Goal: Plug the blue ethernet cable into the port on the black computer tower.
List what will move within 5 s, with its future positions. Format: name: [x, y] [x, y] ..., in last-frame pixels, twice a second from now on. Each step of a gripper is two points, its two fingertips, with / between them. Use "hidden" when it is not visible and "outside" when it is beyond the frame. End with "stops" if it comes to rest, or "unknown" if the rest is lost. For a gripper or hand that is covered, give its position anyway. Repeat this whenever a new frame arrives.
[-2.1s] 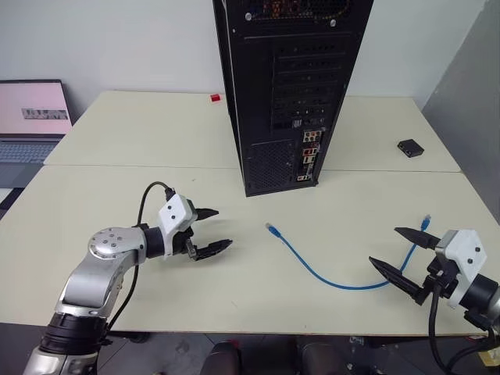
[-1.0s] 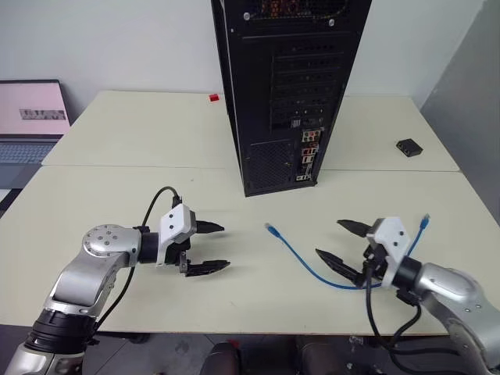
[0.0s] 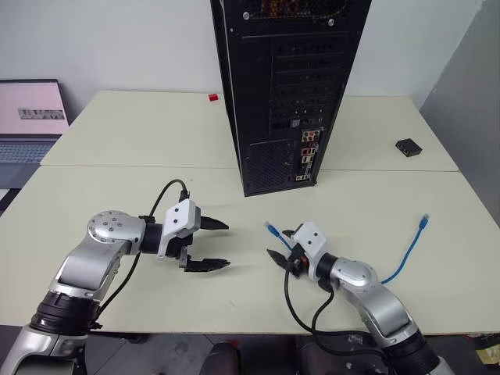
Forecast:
blue ethernet cable: [352, 262] [352, 262] [366, 257] [365, 251] [364, 251] [365, 251] [365, 248] [365, 246] [365, 243] [364, 240] [364, 238]
left gripper: [229, 227]/[230, 262] [228, 227]/[230, 262] [244, 217]/[244, 252] [272, 214]/[267, 249] [281, 218]/[276, 243] [280, 225]/[280, 232] [284, 218]/[281, 225] [287, 210]/[283, 219] [289, 204]/[284, 213] [289, 201]/[283, 210] [288, 197]/[282, 206]
right gripper: [282, 231]/[266, 249] [282, 237]/[280, 240] [299, 232]/[297, 235] [295, 230]/[293, 233] [294, 229]/[293, 233] [295, 229]/[294, 232] [308, 225]/[301, 235] [320, 221]/[308, 239] [327, 212]/[310, 236] [311, 198]/[294, 219] [301, 198]/[286, 215]

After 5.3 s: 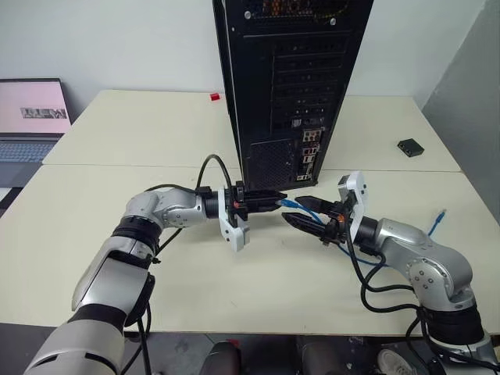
blue ethernet cable: [363, 237] [363, 237] [362, 237] [368, 233] [373, 224] [364, 216] [359, 216] [356, 217] [355, 216] [347, 214] [345, 214]
left gripper: [287, 195]/[282, 205] [287, 195]/[281, 205] [288, 198]/[284, 213] [269, 200]/[270, 219] [256, 199]/[261, 218] [250, 190]/[261, 208] [245, 185]/[258, 201] stops
right gripper: [295, 198]/[281, 213] [290, 202]/[285, 209] [288, 204]/[285, 208] [305, 190]/[301, 194] [319, 171]/[314, 174] [312, 155]/[307, 158] [309, 153]/[304, 156] [307, 152]/[302, 155] [306, 152]/[302, 155] [298, 150]/[293, 153] [295, 150]/[290, 153]

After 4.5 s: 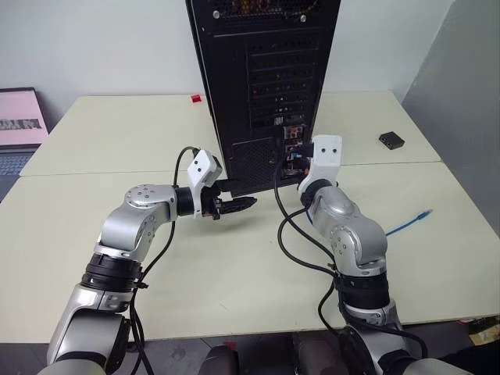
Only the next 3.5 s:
blue ethernet cable: [346, 214] [345, 214] [343, 214] [341, 214] [339, 213] [334, 211] [344, 213] [357, 215]
left gripper: [244, 184]/[258, 199] [242, 184]/[256, 201] [242, 184]/[256, 201] [242, 185]/[256, 201] [242, 185]/[256, 201] [242, 187]/[256, 203] [238, 184]/[252, 201] [226, 175]/[235, 193]
right gripper: [298, 150]/[293, 153] [295, 150]/[290, 153] [292, 150]/[287, 153] [289, 150]/[284, 154] [286, 149]/[281, 152] [281, 149]/[276, 152] [295, 146]/[281, 151] [346, 164]/[327, 177]

